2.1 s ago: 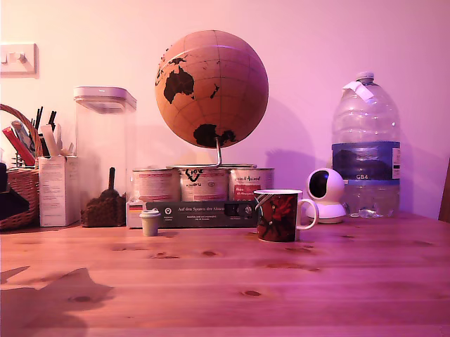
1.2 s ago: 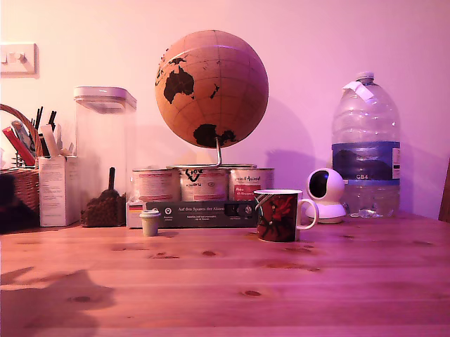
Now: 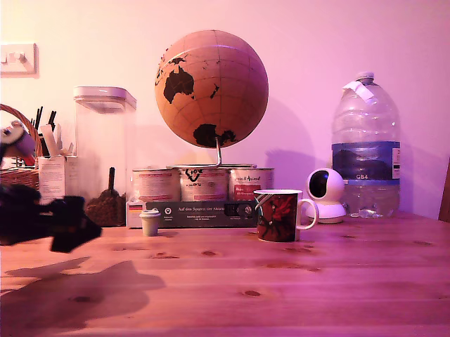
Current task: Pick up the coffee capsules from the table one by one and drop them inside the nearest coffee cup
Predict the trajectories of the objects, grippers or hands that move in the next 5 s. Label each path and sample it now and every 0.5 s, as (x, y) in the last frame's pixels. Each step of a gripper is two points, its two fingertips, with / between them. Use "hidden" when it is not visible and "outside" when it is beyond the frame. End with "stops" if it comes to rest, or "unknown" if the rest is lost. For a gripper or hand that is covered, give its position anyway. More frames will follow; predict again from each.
small white coffee capsule: (150, 222) (150, 222) (150, 222) (150, 222) (150, 222) (150, 222) (150, 222) (150, 222) (152, 224) (160, 220) (175, 200)
gripper: (63, 230)/(98, 231) (86, 229)/(119, 230) (100, 222)/(132, 223) (114, 214)/(143, 214) (127, 215)/(155, 215) (134, 222)/(162, 222) (141, 218)/(167, 218) (144, 224)/(168, 224) (150, 227)/(160, 227) (158, 229)/(168, 229) (174, 206)/(183, 206)

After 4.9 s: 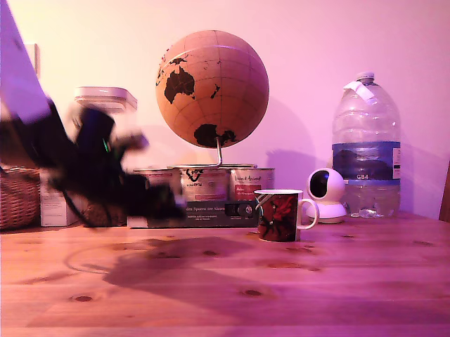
small white coffee capsule: (176, 208) (171, 169) (174, 150) (186, 138) (213, 108) (236, 122) (260, 135) (272, 154) (274, 181) hidden hidden
gripper: (172, 219)/(181, 220) (170, 173)/(179, 172) (170, 158)/(178, 155) (187, 144)/(196, 141) (208, 115)/(218, 112) (234, 119)/(245, 116) (262, 140)/(272, 138) (271, 158)/(281, 156) (271, 188)/(281, 187) (264, 188)/(282, 186) (266, 194)/(290, 192)

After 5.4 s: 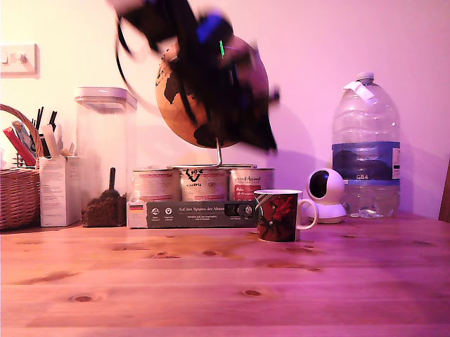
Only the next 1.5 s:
gripper: (270, 157)/(277, 156) (266, 122)/(266, 122) (222, 85)/(223, 85) unknown

